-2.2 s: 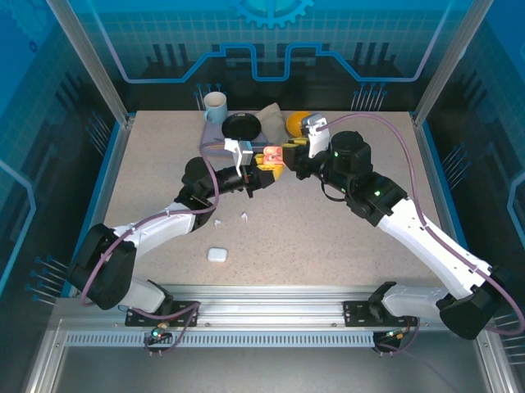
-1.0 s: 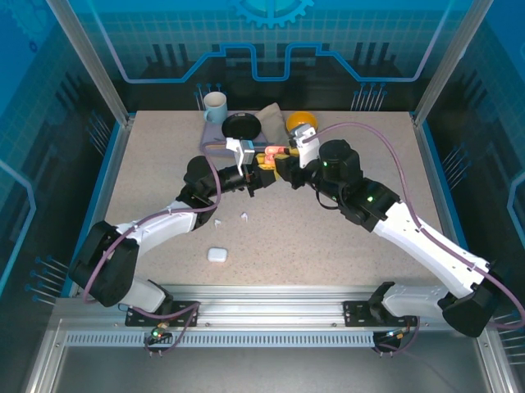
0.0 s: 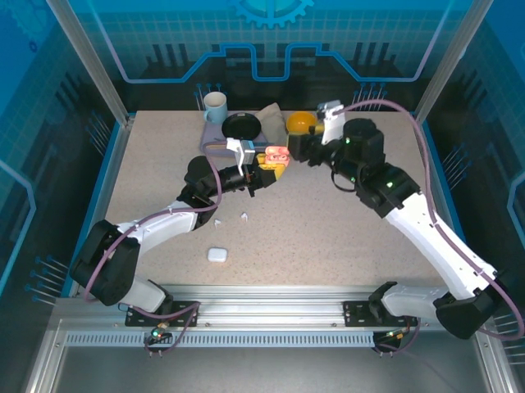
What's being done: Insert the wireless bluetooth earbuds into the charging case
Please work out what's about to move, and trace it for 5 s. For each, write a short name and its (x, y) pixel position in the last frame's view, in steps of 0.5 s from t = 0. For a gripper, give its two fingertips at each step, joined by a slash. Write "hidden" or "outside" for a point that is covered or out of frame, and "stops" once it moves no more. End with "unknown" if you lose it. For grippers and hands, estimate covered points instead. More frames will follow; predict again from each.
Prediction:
pink charging case: (277, 156) (278, 157) (284, 167) (302, 160) (308, 173) (309, 184) stops
white charging case: (217, 255) (217, 255) (217, 255) (217, 255) (217, 255) (217, 255) (217, 255) (217, 255) (217, 255) (231, 252) (245, 250)
robot's left gripper: (281, 161)/(283, 165) (282, 162)/(284, 167) (286, 167)/(288, 172) (302, 160)/(305, 161) (314, 188)/(317, 185) (306, 190)/(319, 181) (283, 189)/(306, 176) (202, 167)/(225, 149) (155, 175)/(170, 151) (156, 179)/(170, 154) (160, 182)/(173, 158)
robot's right gripper: (291, 135)/(310, 130) (274, 126)/(290, 126) (279, 155)/(295, 153) (326, 173)/(342, 179) (331, 186)/(346, 193) (331, 184)/(348, 192) (333, 192)/(351, 201) (263, 230)/(290, 232) (208, 242)/(236, 245) (208, 251)/(233, 253) (214, 252)/(230, 253)

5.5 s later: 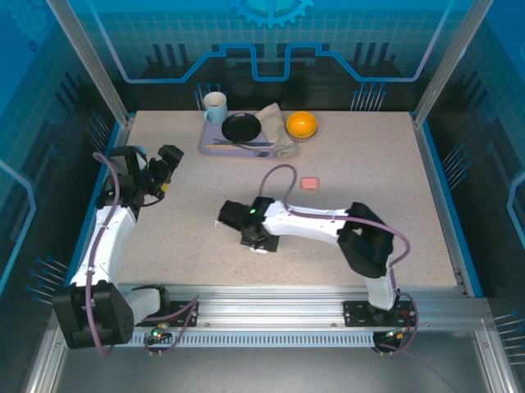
white charging case: (259, 247) (284, 241) (299, 237) (299, 237) (299, 237) (299, 237) (300, 233) (302, 228) (304, 223) (294, 210) (283, 198)
robot's left gripper: (169, 178)/(181, 155) (216, 196)/(232, 179) (239, 204)/(257, 190) (244, 210)/(262, 195) (242, 206)/(261, 190) (238, 203)/(257, 187) (238, 203)/(256, 187) (239, 202)/(257, 186) (249, 204)/(265, 194) (273, 204)/(284, 201) (268, 201)/(283, 197)
robot's right gripper: (254, 240)/(270, 243) (306, 232)/(317, 241) (302, 215)/(323, 223) (301, 228)/(324, 233) (299, 227)/(318, 245) (291, 225)/(308, 243) (292, 231)/(308, 247) (295, 233)/(306, 245) (301, 215)/(311, 228) (302, 197)/(310, 210) (300, 189)/(309, 201)

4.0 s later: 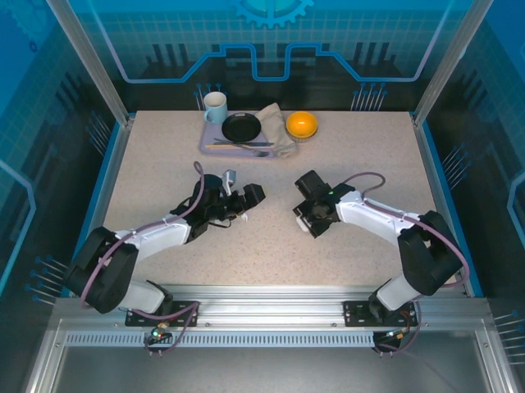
white charging case: (304, 223) (294, 210) (283, 198) (272, 185) (271, 186) (269, 190) (266, 197) (265, 202) (264, 202) (265, 203) (281, 210)
robot's left gripper: (248, 205)/(265, 194) (272, 204)/(284, 201) (269, 202)/(284, 198) (218, 165)/(237, 152) (219, 171)/(237, 158) (220, 171)/(238, 157) (220, 171)/(237, 157) (218, 171)/(236, 157) (215, 171)/(233, 157) stops
robot's right gripper: (301, 216)/(311, 229) (302, 197)/(310, 210) (300, 189)/(309, 201) (275, 183)/(293, 197) (265, 181)/(281, 193) (265, 182)/(279, 193) (274, 193)/(285, 200) (268, 195)/(286, 207) (259, 194)/(275, 206) (260, 200)/(271, 210) (274, 209)/(283, 215)

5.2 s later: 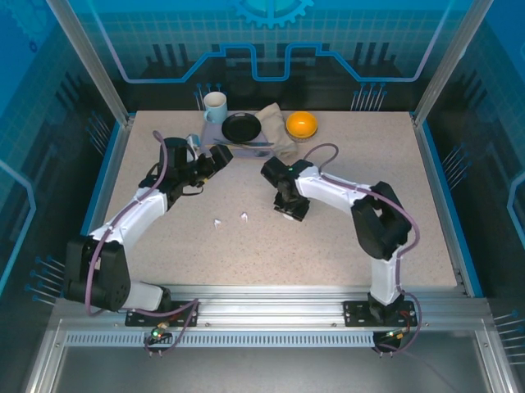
white charging case: (290, 214) hidden (349, 216) (349, 216) (349, 216) (339, 215) (330, 214) (326, 213) (329, 215) (321, 209) (308, 213)
robot's left gripper: (213, 170)/(230, 155) (214, 166)/(231, 151) (210, 162)/(227, 148) (210, 163)/(228, 150) (224, 163)/(242, 150) (232, 162)/(250, 149) (235, 163)/(253, 151) (236, 163)/(254, 151) (239, 164)/(258, 153) (253, 200)/(274, 194) (276, 206)/(296, 205)
robot's right gripper: (286, 211)/(296, 216) (317, 218)/(326, 215) (307, 222)/(314, 219) (333, 210)/(358, 211) (337, 213)/(363, 219) (326, 211)/(350, 216) (314, 212)/(338, 214) (316, 212)/(337, 213) (321, 212)/(336, 215) (315, 202)/(328, 209) (308, 186)/(318, 196)

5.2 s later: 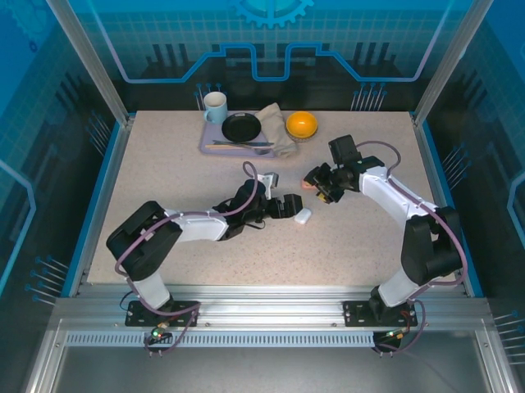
white charging case: (303, 215) (304, 215) (301, 215) (297, 214) (297, 214) (296, 215) (295, 212) (294, 205) (293, 197) (290, 186) (290, 183)
robot's left gripper: (280, 203)/(301, 201) (255, 183)/(278, 178) (235, 174)/(258, 169) (230, 173)/(253, 166) (226, 172)/(249, 165) (226, 172)/(248, 165) (227, 174)/(250, 167) (232, 192)/(252, 185) (252, 204)/(270, 201) (272, 197)/(286, 195) (283, 187)/(294, 185)
robot's right gripper: (308, 184)/(317, 194) (302, 204)/(321, 217) (286, 202)/(306, 210) (286, 198)/(310, 209) (288, 203)/(309, 218) (286, 209)/(306, 222) (290, 212)/(305, 222) (291, 211)/(304, 220) (288, 189)/(299, 200) (285, 177)/(295, 190) (284, 176)/(294, 189)

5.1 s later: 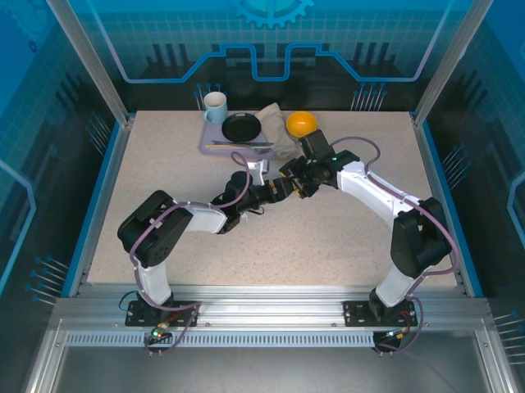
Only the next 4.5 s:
white charging case: (290, 183) (290, 181) (279, 177) (273, 183) (270, 185) (269, 182) (269, 178) stops
robot's left gripper: (285, 185)/(294, 183) (292, 180)/(295, 179) (280, 179)/(283, 179) (273, 185)/(275, 185) (270, 186)/(272, 187) (269, 185)/(271, 185) (269, 180)/(272, 180) stops
robot's right gripper: (284, 176)/(294, 189) (285, 170)/(297, 187) (303, 145)/(316, 162) (279, 169)/(290, 173) (277, 179)/(287, 181) (274, 182)/(284, 184) (289, 184)/(299, 188) (280, 167)/(289, 169) (274, 171)/(282, 173) (280, 176)/(288, 179)

